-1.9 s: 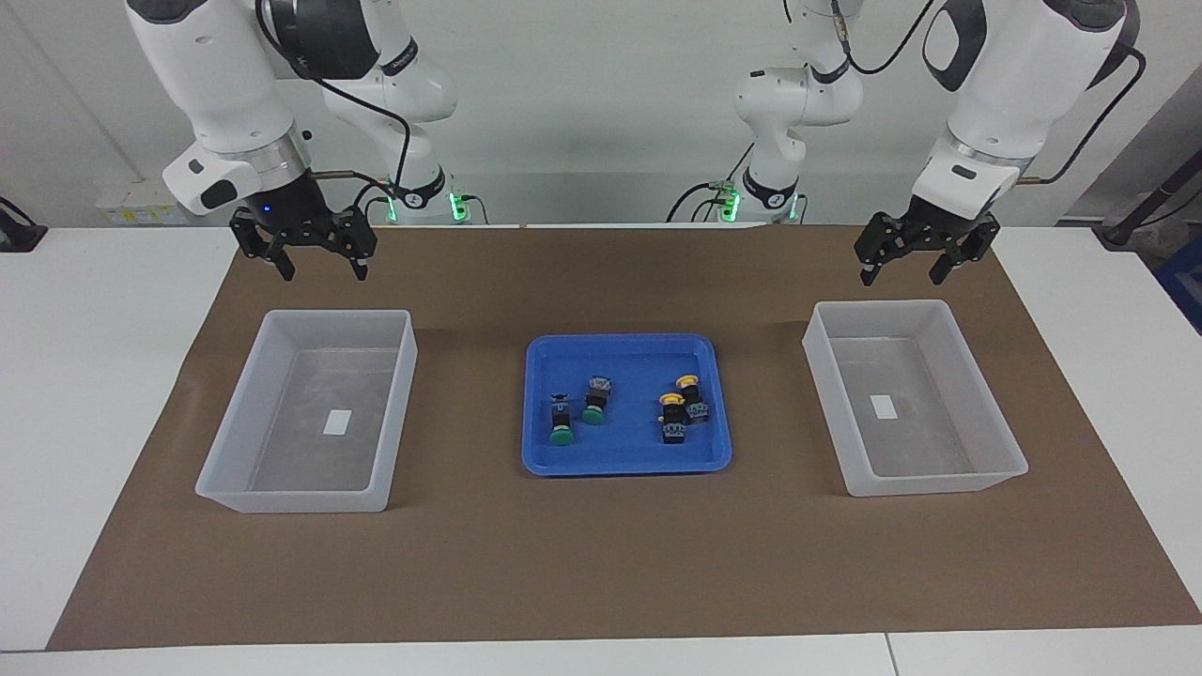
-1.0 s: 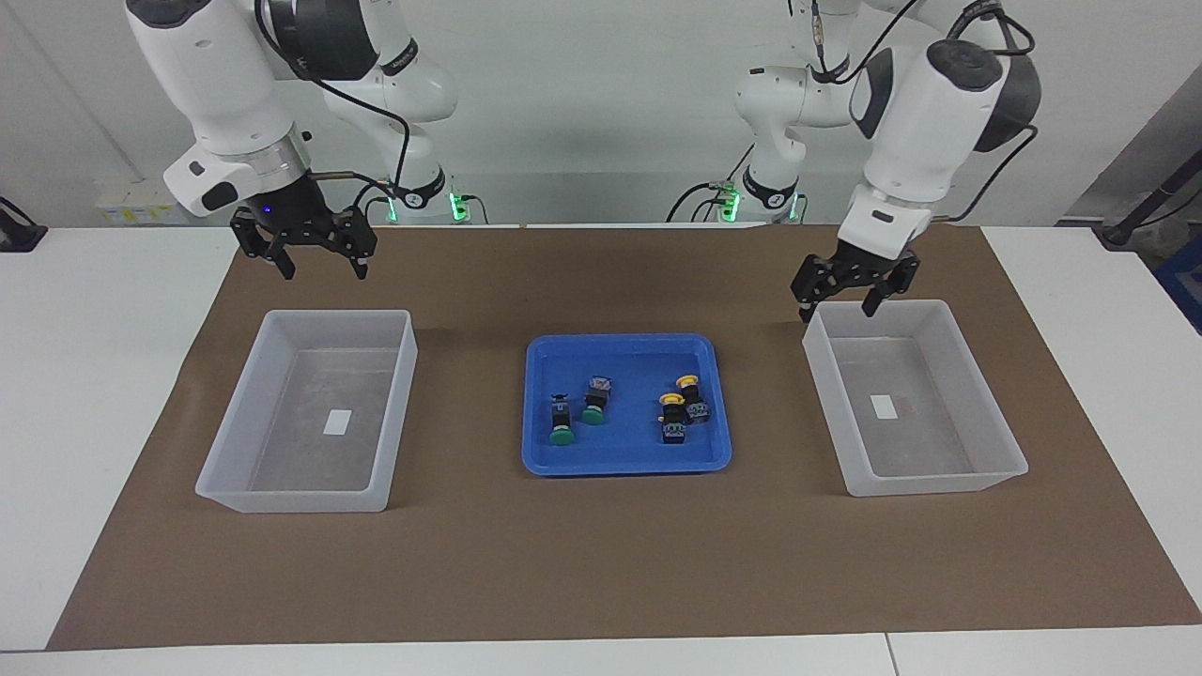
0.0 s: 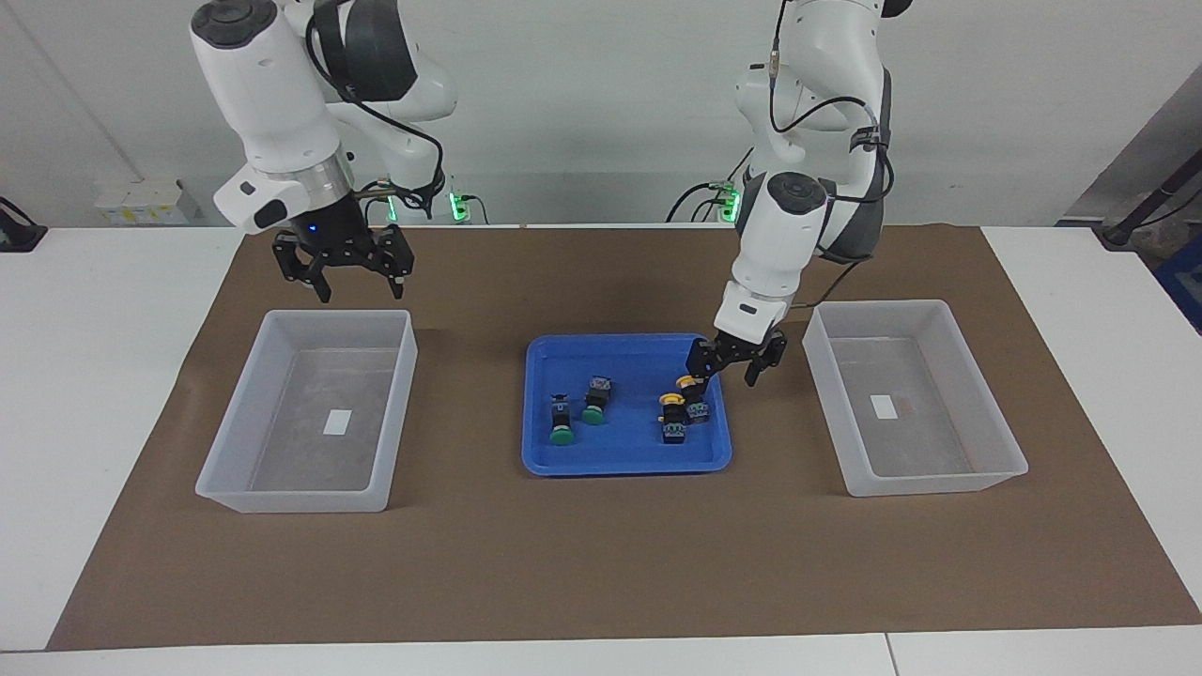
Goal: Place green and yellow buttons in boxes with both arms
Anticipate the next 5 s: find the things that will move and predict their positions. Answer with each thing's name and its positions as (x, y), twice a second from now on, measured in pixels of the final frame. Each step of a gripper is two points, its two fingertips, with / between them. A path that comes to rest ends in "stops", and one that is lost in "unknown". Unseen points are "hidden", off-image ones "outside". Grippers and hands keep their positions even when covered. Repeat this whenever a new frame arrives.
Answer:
green push button: (560, 419) (560, 419) (560, 419) (560, 419) (559, 418) (557, 417) (527, 393) (439, 369) (328, 373) (304, 423) (282, 452)
yellow push button: (693, 398) (693, 398) (693, 398) (693, 398) (695, 398) (702, 397) (735, 385) (793, 363) (864, 334) (914, 320) (925, 336)
robot's left gripper: (702, 392)/(747, 385) (688, 391)/(725, 385) (676, 391)/(712, 385) (667, 396)/(697, 391) (673, 398)/(693, 395) (677, 398)/(698, 395) (713, 379)/(734, 374) (764, 359)/(787, 354) (839, 321)/(863, 318) (890, 304)/(915, 303) (903, 321)/(928, 320)
robot's right gripper: (328, 298)/(395, 294) (439, 343)/(500, 342) (503, 385)/(560, 382) (527, 398)/(580, 393) (544, 403)/(579, 400) (538, 416)/(568, 413) (542, 397)/(560, 397) (437, 359)/(456, 362) (322, 364)/(342, 366) (297, 416)/(317, 416) (277, 447)/(296, 448)

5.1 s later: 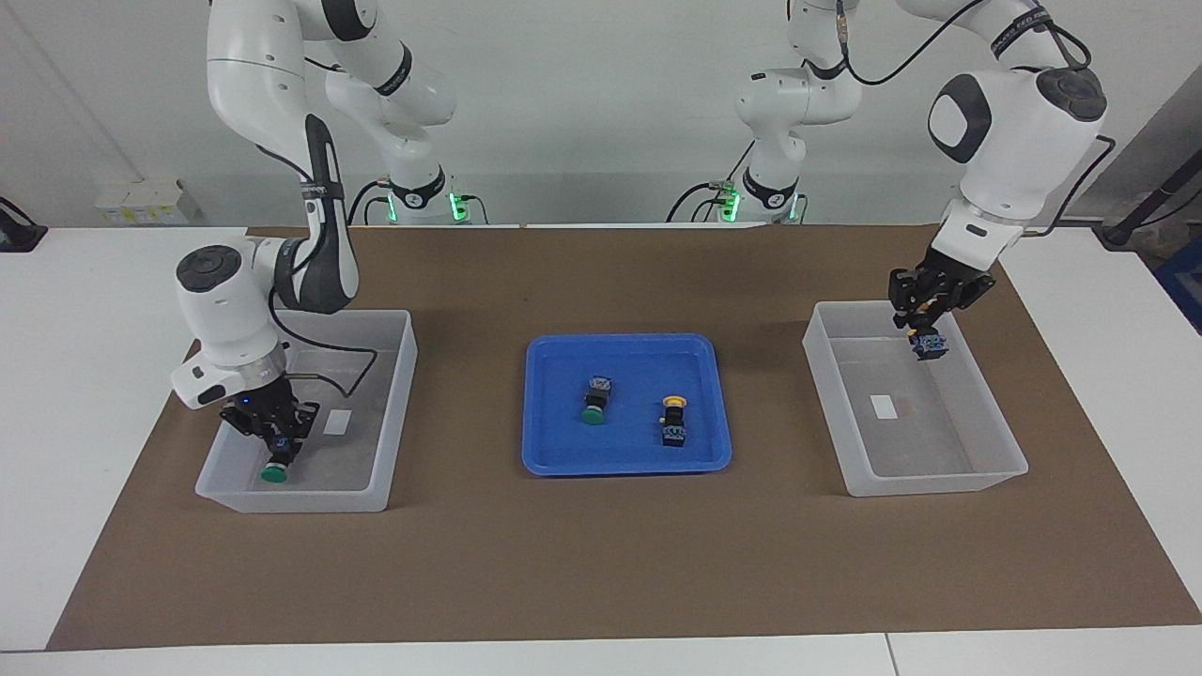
green push button: (595, 400) (595, 400) (595, 400) (595, 400) (595, 400) (595, 400) (595, 400) (601, 402) (534, 424) (431, 437) (363, 432)
yellow push button: (926, 338) (911, 378) (897, 402) (880, 415) stops
yellow push button: (672, 419) (672, 419) (672, 419) (672, 419) (672, 419) (672, 419) (672, 419) (672, 419) (672, 419) (674, 423) (707, 414)
robot's left gripper: (902, 324)/(926, 323) (888, 370)/(911, 368) (872, 403)/(894, 402) (859, 408)/(902, 404) (873, 402)/(926, 400) (819, 400)/(867, 396) (733, 402)/(777, 396) (680, 402)/(723, 397) (650, 420)/(690, 415) (660, 421)/(676, 419) (677, 412)/(694, 409)
robot's right gripper: (276, 448)/(295, 449) (256, 447)/(309, 449) (303, 405)/(365, 408) (422, 381)/(482, 382) (519, 384)/(576, 386) (569, 392)/(622, 397) (577, 395)/(627, 399) (589, 402)/(612, 404) (526, 422)/(550, 426) (409, 434)/(437, 438) (348, 426)/(376, 430)

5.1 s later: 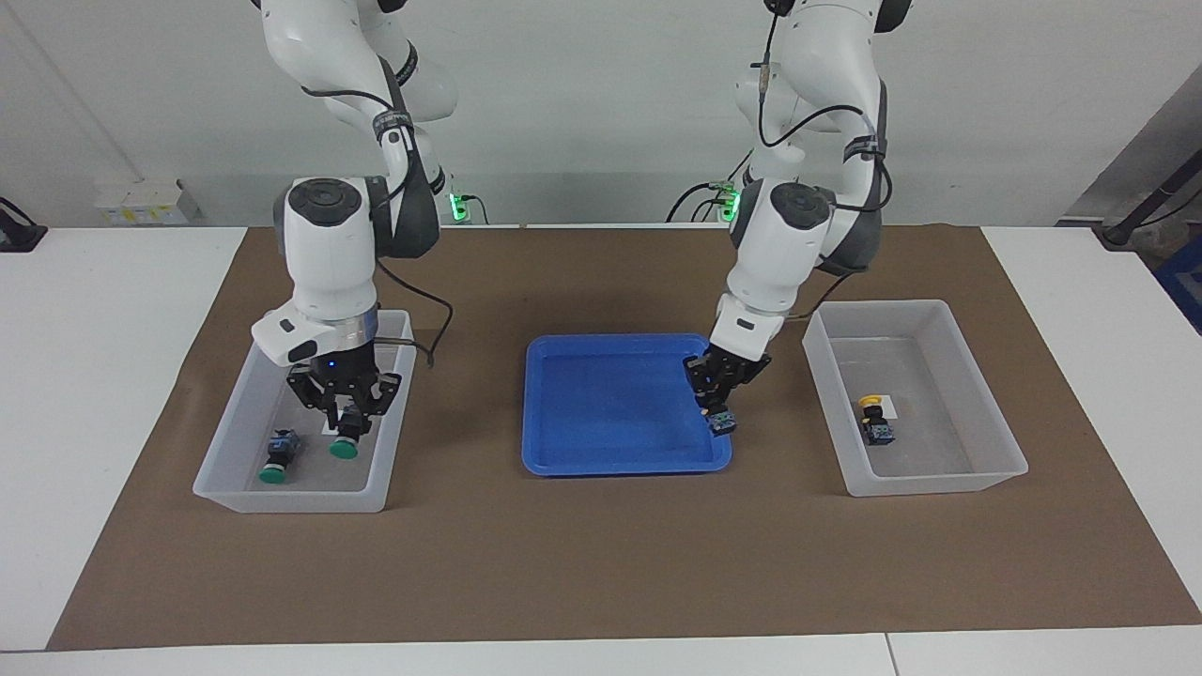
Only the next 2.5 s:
green push button: (349, 430) (308, 434) (311, 454) stops
yellow push button: (717, 411) (829, 409) (913, 410) (912, 403) (894, 394) (894, 394)
robot's left gripper: (698, 406)/(715, 402) (810, 400)/(827, 396) (911, 397)/(929, 396) (899, 397)/(915, 396) (895, 395)/(935, 392) (918, 352)/(969, 353)
robot's right gripper: (337, 426)/(365, 429) (295, 430)/(323, 430) (297, 453)/(323, 453) (290, 452)/(329, 452) (261, 420)/(324, 422) (272, 341)/(338, 345)

